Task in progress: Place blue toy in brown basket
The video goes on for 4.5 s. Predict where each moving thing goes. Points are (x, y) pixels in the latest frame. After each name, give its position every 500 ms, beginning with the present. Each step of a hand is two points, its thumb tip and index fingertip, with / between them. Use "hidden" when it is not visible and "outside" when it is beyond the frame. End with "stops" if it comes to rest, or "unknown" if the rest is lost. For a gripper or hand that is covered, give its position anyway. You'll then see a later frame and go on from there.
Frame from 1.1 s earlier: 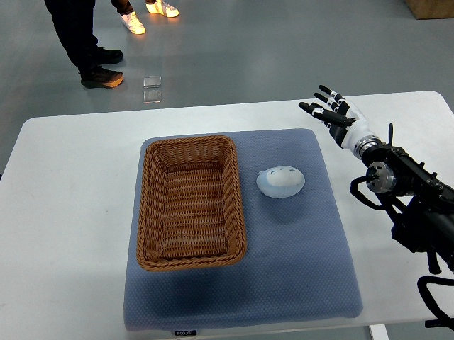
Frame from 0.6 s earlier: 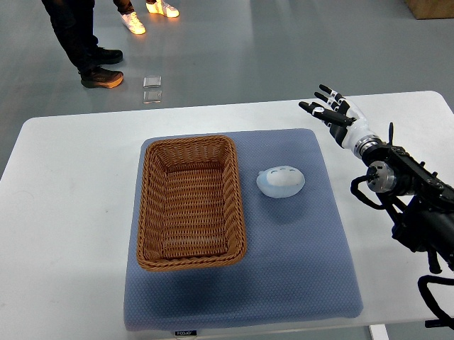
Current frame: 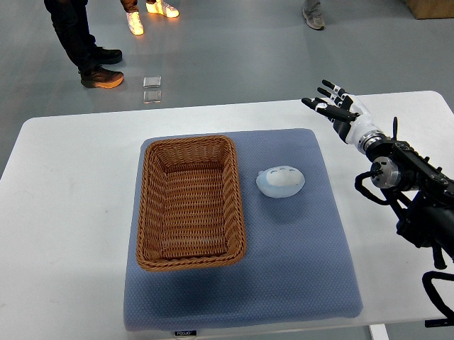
light blue plush toy: (281, 181) (281, 181) (281, 181) (281, 181) (281, 180) (283, 174) (284, 168) (216, 141) (187, 167) (186, 208)
white and black robot hand: (316, 108)/(302, 100) (316, 103)/(302, 95) (307, 129)/(285, 111) (297, 155)/(267, 128) (289, 176)/(254, 142) (285, 175)/(259, 148) (281, 173)/(264, 153) (214, 148)/(196, 128) (192, 174)/(163, 155) (195, 159)/(161, 114)

